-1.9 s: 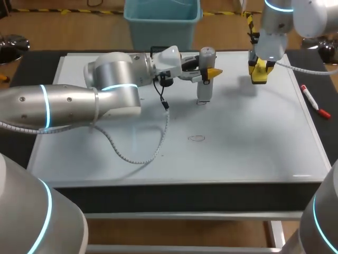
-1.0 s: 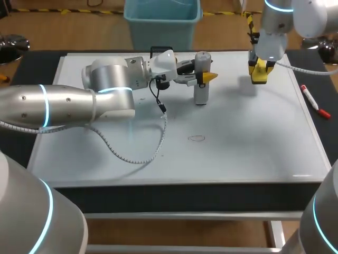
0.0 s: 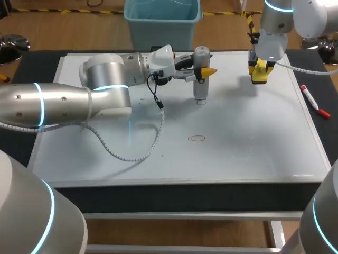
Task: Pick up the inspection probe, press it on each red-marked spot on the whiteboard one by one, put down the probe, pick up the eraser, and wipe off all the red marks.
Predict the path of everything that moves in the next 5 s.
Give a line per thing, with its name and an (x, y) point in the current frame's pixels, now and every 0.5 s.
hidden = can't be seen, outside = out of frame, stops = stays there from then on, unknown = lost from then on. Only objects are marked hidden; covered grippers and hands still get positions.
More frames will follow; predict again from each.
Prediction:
silver inspection probe: (201, 73) (173, 69) (146, 65) (125, 65) (120, 66) stops
yellow whiteboard eraser: (259, 70) (259, 70) (259, 70) (259, 70) (258, 70) (244, 77) (218, 92) (204, 100) (199, 101) (206, 99) (221, 96)
robot's left gripper: (210, 62) (185, 56) (154, 54) (132, 55) (127, 54) stops
robot's right gripper: (260, 72) (260, 72) (260, 72) (260, 72) (260, 72) (246, 77) (217, 94) (204, 101) (198, 102) (207, 101) (222, 98)

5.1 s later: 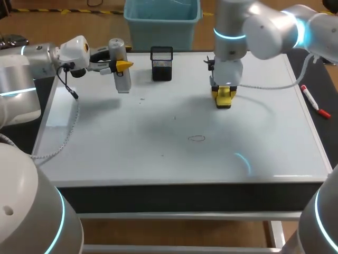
silver inspection probe: (120, 66) (120, 66) (120, 66) (120, 66) (120, 66) (120, 66) (132, 69) (165, 80) (190, 94) (204, 106) (201, 113)
yellow whiteboard eraser: (223, 95) (228, 92) (232, 89) (238, 85) (247, 78) (253, 74) stops
robot's left gripper: (127, 55) (127, 55) (127, 55) (127, 55) (127, 55) (127, 55) (133, 57) (176, 72) (208, 84) (215, 96) (212, 102)
robot's right gripper: (224, 97) (229, 93) (230, 94) (242, 83) (250, 77) (254, 76) stops

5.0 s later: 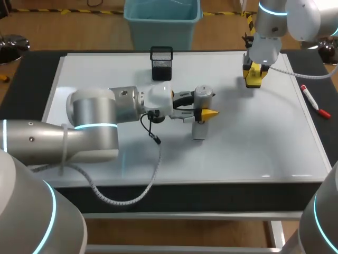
silver inspection probe: (201, 113) (199, 116) (199, 117) (198, 115) (190, 104) (167, 84) (145, 75) (137, 70) (133, 69) stops
yellow whiteboard eraser: (254, 75) (254, 75) (254, 75) (254, 75) (254, 75) (254, 75) (254, 75) (254, 75) (251, 77) (233, 88) (219, 102)
robot's left gripper: (212, 102) (209, 106) (208, 108) (208, 108) (201, 92) (175, 73) (152, 65) (146, 59) (141, 59) stops
robot's right gripper: (254, 76) (254, 76) (254, 76) (254, 76) (254, 76) (254, 76) (254, 76) (254, 76) (254, 76) (238, 86) (215, 110)

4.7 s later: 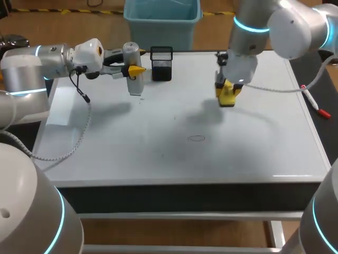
yellow whiteboard eraser: (227, 92) (214, 109) (201, 125) (193, 137) (195, 136) (205, 132) (206, 124) (201, 124) (190, 130) (187, 132) (196, 130)
robot's right gripper: (228, 94) (209, 121) (200, 132) (194, 136) (194, 138) (206, 132) (209, 127) (205, 122) (188, 131) (184, 135) (197, 132)

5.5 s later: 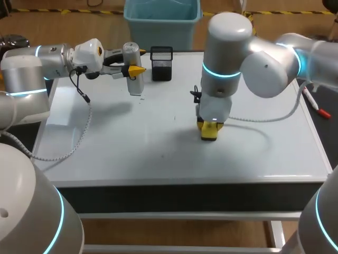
yellow whiteboard eraser: (209, 126) (211, 113) (212, 103) (210, 98) (201, 81) (195, 69) (197, 68) (200, 71) (201, 73) stops
robot's right gripper: (209, 128) (210, 111) (212, 106) (211, 99) (198, 83) (194, 70) (199, 70) (201, 74) (201, 75) (203, 73) (213, 58)

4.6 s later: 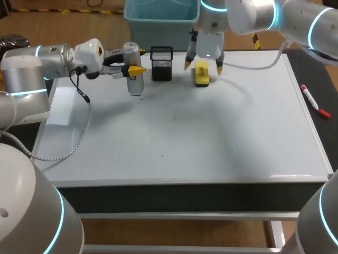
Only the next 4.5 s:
silver inspection probe: (133, 69) (133, 69) (133, 69) (133, 69) (133, 69) (134, 56) (138, 36) (148, 28) (156, 25) (160, 29)
robot's left gripper: (141, 59) (141, 59) (141, 59) (141, 59) (141, 59) (141, 48) (146, 25) (157, 14) (165, 15) (167, 18)
robot's right gripper: (203, 71) (215, 55) (233, 42) (246, 39) stops

